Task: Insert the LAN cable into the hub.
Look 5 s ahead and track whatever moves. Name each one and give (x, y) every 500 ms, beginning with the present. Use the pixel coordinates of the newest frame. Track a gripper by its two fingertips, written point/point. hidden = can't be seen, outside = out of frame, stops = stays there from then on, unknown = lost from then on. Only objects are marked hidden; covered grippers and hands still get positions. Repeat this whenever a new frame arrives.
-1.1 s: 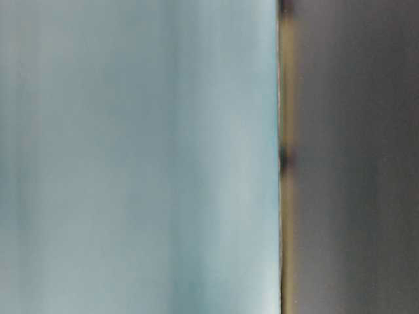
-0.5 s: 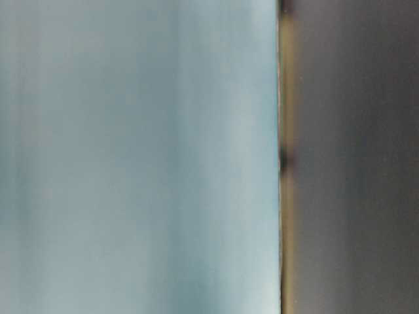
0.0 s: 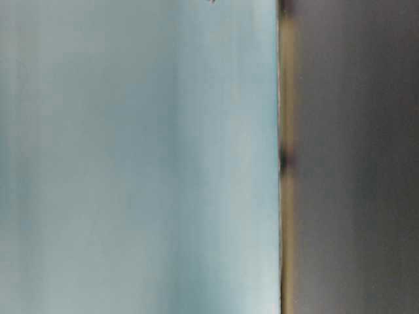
grey USB LAN hub: hidden hidden hidden hidden hidden (316, 283) (285, 303) (289, 302) (290, 303) (280, 293) (271, 273)
blue LAN cable: hidden hidden hidden hidden hidden hidden hidden hidden hidden (319, 69) (310, 77)
left gripper: outside outside (418, 281)/(418, 291) (418, 273)/(418, 281) (401, 274)/(402, 281) (323, 278)/(331, 286) (291, 302)/(300, 312) (294, 303)/(303, 313) (295, 304)/(303, 313) (286, 291)/(294, 300) (278, 264)/(286, 273)
right gripper: outside outside outside outside outside outside (403, 79)/(398, 73) (418, 96)/(418, 89) (418, 100)/(418, 94) (367, 102)/(361, 102) (312, 119)/(303, 123)

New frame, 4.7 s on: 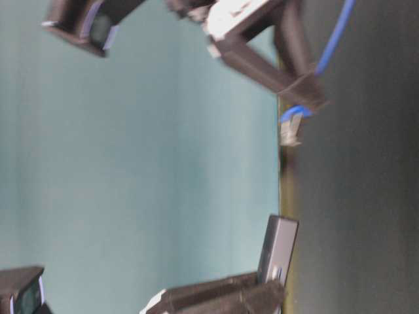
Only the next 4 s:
grey USB LAN hub: (272, 285) (271, 262) (275, 251) (283, 244) (297, 242) (311, 241) (313, 243) (314, 246) (315, 250)
blue LAN cable: (319, 69) (303, 83) (317, 84) (330, 84) (343, 83) (357, 82) (357, 84) (356, 85) (356, 87)
left gripper: (279, 280)/(287, 290) (278, 252)/(286, 260) (283, 239)/(291, 247) (292, 231)/(300, 239) (304, 229)/(313, 236) (316, 226)/(325, 233) (319, 226)/(328, 233) (321, 227)/(330, 233) (323, 227)/(332, 233)
right gripper: (326, 106)/(317, 110) (302, 129)/(293, 134) (318, 130)/(309, 135) (332, 132)/(322, 137) (343, 134)/(334, 140) (355, 136)/(346, 142) (356, 142)/(346, 148) (356, 148)/(346, 153) (356, 154)/(345, 159)

